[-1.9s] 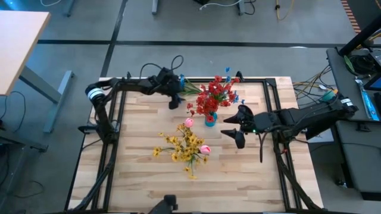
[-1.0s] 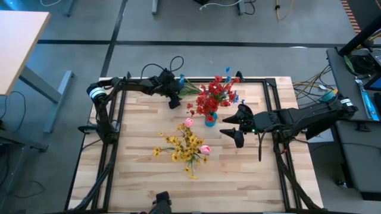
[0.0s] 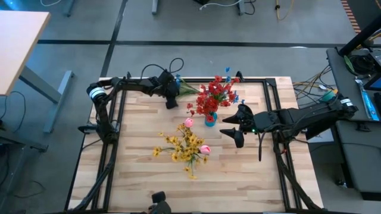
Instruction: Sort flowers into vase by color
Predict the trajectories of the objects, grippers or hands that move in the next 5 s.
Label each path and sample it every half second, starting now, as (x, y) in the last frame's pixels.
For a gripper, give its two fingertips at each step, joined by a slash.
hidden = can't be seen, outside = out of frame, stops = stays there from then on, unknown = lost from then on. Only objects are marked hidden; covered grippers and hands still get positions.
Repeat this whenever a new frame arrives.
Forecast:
blue flower bouquet: (180, 89) (176, 93) (167, 109) (169, 109) (172, 110) (173, 110) (173, 110) (172, 109) (169, 105) (162, 97) (153, 83)
robot's left gripper: (176, 95)/(176, 95) (170, 102)/(170, 102) (162, 116)/(162, 116) (164, 114)/(164, 114) (169, 109)/(169, 109) (176, 97)/(177, 103) (183, 99)/(183, 108) (182, 101)/(183, 109) (180, 103)/(180, 104) (168, 92)/(168, 92) (156, 74)/(156, 74)

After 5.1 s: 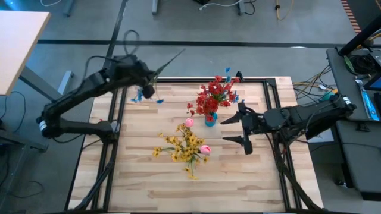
blue flower bouquet: (152, 80) (155, 84) (165, 101) (166, 104) (168, 106) (170, 105) (189, 99) (213, 101) (234, 105) (257, 98) (251, 99)
robot's left gripper: (156, 73)/(156, 74) (161, 75)/(161, 75) (172, 92)/(172, 92) (176, 98)/(176, 98) (177, 95)/(177, 97) (176, 89)/(175, 93) (163, 73)/(161, 83) (165, 79)/(165, 90) (166, 92)/(166, 102) (174, 102)/(175, 111) (182, 106)/(183, 115)
robot's right gripper: (222, 137)/(221, 124) (210, 115)/(212, 101) (193, 100)/(193, 91) (187, 89)/(186, 84) (187, 85)/(187, 85) (190, 82)/(190, 82) (206, 79)/(206, 79) (224, 103)/(224, 103) (228, 112)/(228, 112) (235, 106)/(235, 106) (229, 111)/(229, 111)

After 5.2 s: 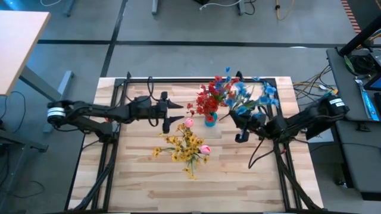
blue flower bouquet: (248, 100) (241, 102) (234, 103) (229, 106) (227, 104) (226, 103) (225, 102) (224, 102) (224, 101) (223, 101) (220, 102)
robot's left gripper: (183, 107)/(184, 116) (189, 111)/(190, 118) (196, 112)/(197, 119) (201, 113)/(201, 121) (201, 113)/(203, 122) (201, 111)/(203, 122) (205, 112)/(208, 122) (208, 112)/(210, 123) stops
robot's right gripper: (230, 112)/(230, 112) (223, 114)/(223, 114) (221, 116)/(221, 116) (220, 113)/(220, 113) (219, 115)/(219, 115) (219, 113)/(219, 113) (217, 113)/(217, 113) (217, 110)/(217, 110) stops

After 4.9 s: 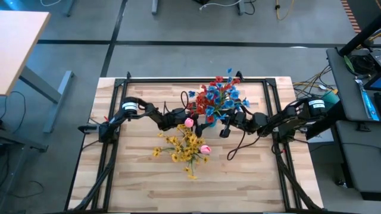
robot's right gripper: (214, 110)/(214, 110) (213, 110)/(213, 110) (211, 110)/(211, 110) (211, 110)/(211, 110) (210, 111)/(212, 108) (212, 112)/(214, 108) (209, 113)/(209, 112) (208, 116)/(211, 111) (211, 118)/(214, 110) stops

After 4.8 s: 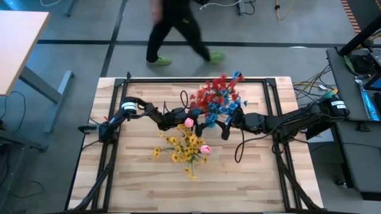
robot's left gripper: (210, 112)/(213, 122) (210, 112)/(213, 122) (203, 110)/(206, 120) (186, 104)/(190, 114) (169, 102)/(171, 112) (167, 117)/(166, 129) (151, 111)/(151, 126) (144, 117)/(142, 131) (151, 121)/(151, 134) stops
robot's right gripper: (212, 119)/(215, 110) (212, 119)/(216, 111) (215, 121)/(218, 113) (223, 126)/(225, 117) (232, 129)/(232, 120) (245, 133)/(244, 123) (250, 132)/(248, 122) (247, 134)/(246, 124) (243, 138)/(242, 128) stops

